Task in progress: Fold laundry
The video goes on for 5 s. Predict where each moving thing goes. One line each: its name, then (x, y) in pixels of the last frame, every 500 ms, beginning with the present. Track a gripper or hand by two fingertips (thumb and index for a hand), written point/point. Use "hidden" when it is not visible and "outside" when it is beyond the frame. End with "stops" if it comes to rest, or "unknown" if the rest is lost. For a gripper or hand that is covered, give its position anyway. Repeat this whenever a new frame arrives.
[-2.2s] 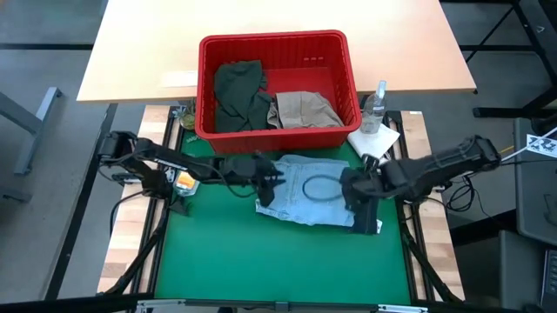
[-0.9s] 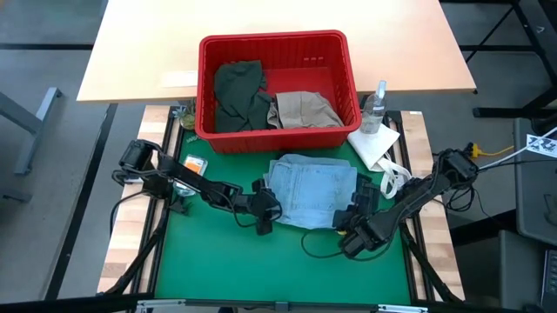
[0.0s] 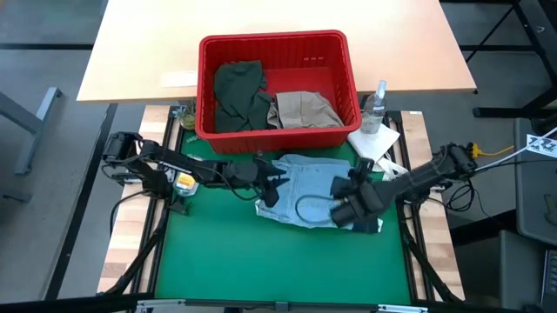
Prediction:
left gripper: (286, 171)/(290, 180) (283, 166)/(286, 173) (283, 169)/(285, 174) (283, 170)/(285, 176) (286, 174)/(288, 181) (285, 196)/(287, 204) (279, 208)/(279, 215) (278, 202)/(278, 209) (265, 166)/(268, 174) (252, 129)/(257, 140) (237, 102)/(245, 122)
right gripper: (332, 200)/(333, 191) (325, 182)/(327, 175) (327, 182)/(329, 176) (327, 184)/(328, 178) (322, 189)/(323, 182) (317, 214)/(318, 206) (307, 223)/(308, 216) (306, 218)/(307, 211) (307, 189)/(308, 182) (309, 161)/(309, 153) (305, 147)/(305, 138)

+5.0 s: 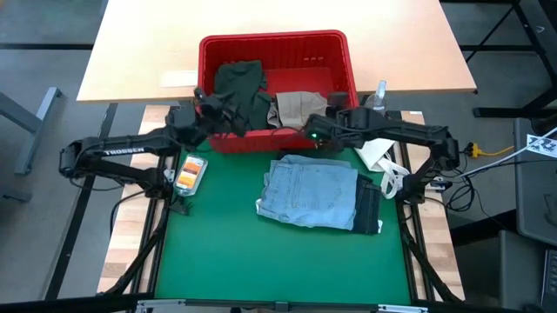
dark green shirt: (241, 97) (241, 97) (241, 97) (241, 97) (241, 97) (241, 97) (241, 97) (242, 97) (244, 97) (254, 95) (271, 89)
left gripper: (237, 104)/(245, 124) (244, 73)/(245, 87) (258, 72)/(255, 87) (262, 73)/(257, 89) (263, 75)/(256, 91) (262, 76)/(255, 92) (261, 81)/(256, 92) (260, 85)/(257, 92) (261, 85)/(260, 89) (268, 73)/(267, 76) (289, 60)/(288, 63)
human hand: outside outside (218, 269)/(204, 253) (214, 266)/(197, 250) (214, 261)/(195, 247) (222, 256)/(199, 241) (224, 253)/(203, 239) (225, 251)/(207, 238) (230, 249)/(213, 237) (244, 252)/(224, 237) (264, 263)/(247, 246)

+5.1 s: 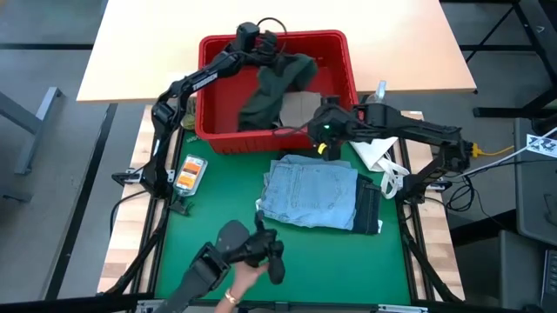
dark green shirt: (273, 89) (295, 80) (306, 79) (307, 82) (307, 85) (307, 85) (307, 86) (306, 86) (305, 87) (310, 95) (326, 107)
left gripper: (292, 58)/(292, 62) (316, 45)/(315, 49) (319, 43)/(318, 46) (320, 50)/(319, 54) (321, 53)/(320, 57) (321, 53)/(320, 57) (321, 53)/(320, 57) (321, 53)/(320, 57) (322, 56)/(321, 59) (323, 70)/(322, 74) (326, 98)/(324, 103)
right gripper: (315, 148)/(315, 136) (339, 129)/(342, 114) (347, 120)/(352, 103) (341, 114)/(347, 97) (331, 111)/(339, 95) (326, 108)/(335, 92) (324, 104)/(332, 90) (323, 100)/(329, 90) (326, 95)/(328, 92) (341, 94)/(342, 91) (373, 95)/(374, 91)
human hand: (267, 264)/(251, 248) (285, 302)/(268, 285) outside outside outside outside outside outside outside outside outside

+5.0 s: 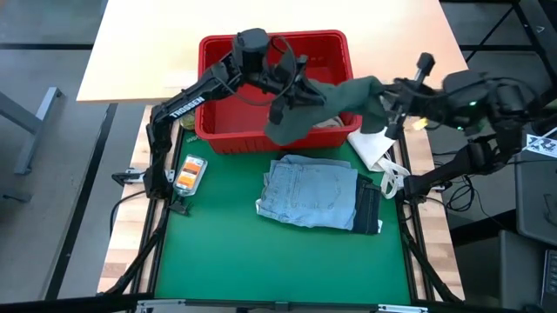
dark green shirt: (326, 107) (335, 126) (335, 140) (332, 155) (331, 172) (334, 179) (329, 186) (330, 189) stops
left gripper: (326, 98)/(324, 103) (315, 74)/(312, 90) (278, 91)/(278, 107) (278, 111)/(275, 124) (278, 127)/(272, 138) (278, 161)/(270, 174) (271, 193)/(261, 208) (271, 207)/(258, 216) (268, 221)/(254, 226) (268, 226)/(254, 231) (268, 229)/(254, 234)
right gripper: (373, 95)/(374, 91) (388, 96)/(389, 92) (384, 130)/(384, 127) (376, 173)/(375, 170) (370, 227)/(369, 223) (367, 251)/(366, 247) (362, 255)/(361, 251) (355, 258)/(355, 247) (331, 215)/(331, 201) (320, 185)/(323, 172) (314, 163)/(319, 150)

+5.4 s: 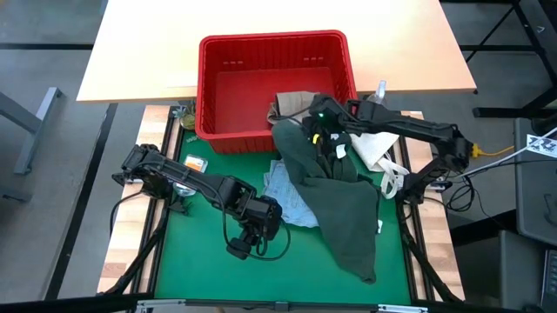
dark green shirt: (332, 191) (333, 192) (334, 193) (338, 195) (337, 194) (337, 194) (337, 194) (336, 194) (318, 177) (280, 151) (283, 189)
left gripper: (269, 231)/(255, 237) (266, 223)/(255, 232) (264, 215)/(255, 227) (265, 201)/(261, 214) (292, 197)/(291, 208) (309, 197)/(309, 210) (316, 201)/(314, 213) (316, 205)/(315, 211) (293, 185)/(293, 188) (249, 138)/(248, 142) (242, 187)/(241, 190)
right gripper: (310, 144)/(316, 133) (312, 140)/(316, 132) (314, 136)/(315, 132) (328, 134)/(328, 131) (339, 137)/(339, 134) (344, 138)/(344, 135) (344, 138)/(344, 135) (345, 138)/(345, 134) (355, 129)/(356, 125) (365, 123)/(366, 119) (359, 160)/(359, 156)

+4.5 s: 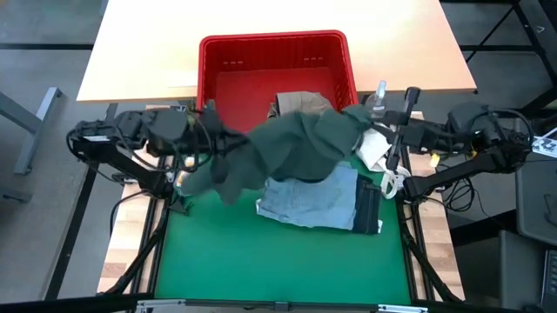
dark green shirt: (280, 151) (283, 189) (285, 195) (285, 195) (285, 195) (286, 194) (289, 191) (299, 181) (303, 179) (300, 186) (296, 194)
left gripper: (249, 138)/(248, 142) (242, 187)/(241, 190) (247, 189)/(245, 199) (246, 210)/(243, 223) (247, 234)/(236, 242) (248, 239)/(239, 245) (243, 234)/(240, 237) (224, 209)/(223, 212) (209, 194)/(209, 198) (208, 200)/(208, 203) (208, 205)/(207, 208)
right gripper: (365, 123)/(366, 119) (359, 160)/(359, 156) (356, 164)/(356, 161) (356, 164)/(356, 161) (356, 164)/(356, 161) (355, 163)/(356, 159) (354, 158)/(355, 155) (368, 148)/(368, 144) (378, 145)/(378, 141) (366, 162)/(367, 158) (355, 179)/(355, 175)

